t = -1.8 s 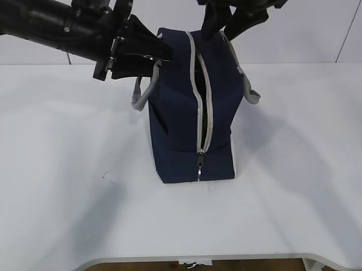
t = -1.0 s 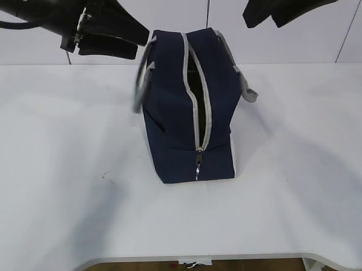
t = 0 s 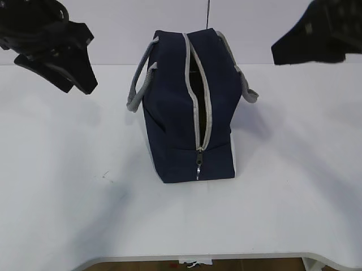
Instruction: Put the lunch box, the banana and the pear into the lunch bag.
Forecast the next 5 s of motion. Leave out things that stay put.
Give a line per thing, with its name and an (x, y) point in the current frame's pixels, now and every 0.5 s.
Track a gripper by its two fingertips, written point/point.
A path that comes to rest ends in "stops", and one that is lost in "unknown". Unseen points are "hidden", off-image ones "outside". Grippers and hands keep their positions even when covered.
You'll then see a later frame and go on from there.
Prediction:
robot's left gripper: (75, 87)/(95, 89) (70, 83)/(90, 86) (56, 64)/(77, 66) stops
robot's right gripper: (273, 55)/(298, 51) (270, 80)/(294, 73) (216, 129)/(233, 115) (216, 164)/(233, 154) (195, 186)/(211, 176) (189, 184)/(205, 176) (186, 178)/(202, 171) (188, 177)/(200, 172) (194, 173)/(204, 169) (194, 172)/(204, 168) (199, 171)/(199, 171)

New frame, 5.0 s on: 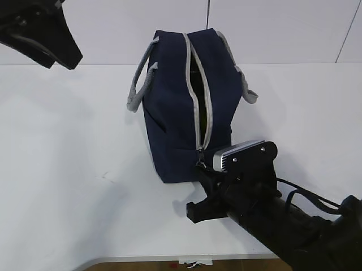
navy lunch bag with grey handles: (191, 105) (190, 104) (191, 105) (191, 105) (186, 101) (180, 97) (175, 95) (171, 95) (169, 100) (170, 104) (171, 104)
robot's left gripper: (56, 62)/(77, 63) (56, 62)/(77, 63) (55, 62)/(76, 64) (55, 62)/(76, 64) (56, 68)/(75, 70) (60, 125)/(78, 130) (69, 145)/(87, 151) (92, 133)/(109, 138) (116, 116)/(138, 121) (126, 109)/(149, 114) (134, 112)/(158, 116)
robot's right gripper: (199, 171)/(199, 171) (200, 160)/(200, 160) (200, 164)/(200, 164) (203, 160)/(203, 160) (196, 145)/(196, 145) (182, 123)/(182, 123) (167, 92)/(167, 92) (158, 70)/(158, 70) (167, 54)/(167, 54) (167, 61)/(167, 61) (166, 51)/(166, 51)

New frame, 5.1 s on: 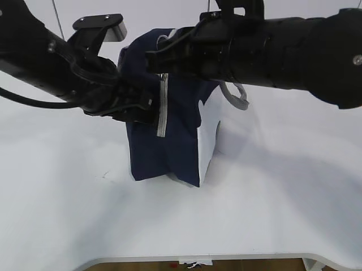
navy lunch bag with grey handles: (171, 104) (173, 104) (171, 107) (168, 111) (164, 115) (161, 119) (161, 125) (161, 130) (160, 135) (155, 133) (150, 131)
robot's left gripper: (139, 115)/(159, 118) (145, 125)/(145, 126) (130, 123)/(130, 123) (124, 132)/(124, 132) (113, 122)/(113, 122) (110, 126)/(110, 126) (112, 130)/(120, 136) (110, 47)/(135, 60) (134, 67)/(157, 77) (150, 81)/(152, 82) (132, 70)/(132, 70)
robot's right gripper: (166, 50)/(166, 50) (166, 51)/(166, 51) (186, 42)/(186, 42) (218, 15)/(218, 15) (213, 12)/(213, 12) (224, 32)/(224, 32) (214, 33)/(214, 33) (212, 36)/(212, 36) stops

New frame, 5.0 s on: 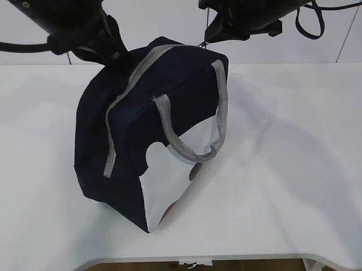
navy lunch bag with grey handles: (149, 130) (141, 132) (133, 133) (132, 139) (131, 145) stops
robot's left gripper: (130, 68)/(130, 68) (114, 42)/(114, 42) (119, 49)/(119, 49) (140, 64)/(140, 64) (128, 58)/(144, 68) (91, 21)/(115, 33) (17, 19)/(42, 29) outside stops
robot's right gripper: (213, 38)/(213, 38) (216, 68)/(216, 68) (215, 80)/(215, 80) (213, 80)/(222, 82) (225, 65)/(247, 65) (246, 55)/(270, 53) (272, 28)/(299, 26) (345, 39)/outside outside stops

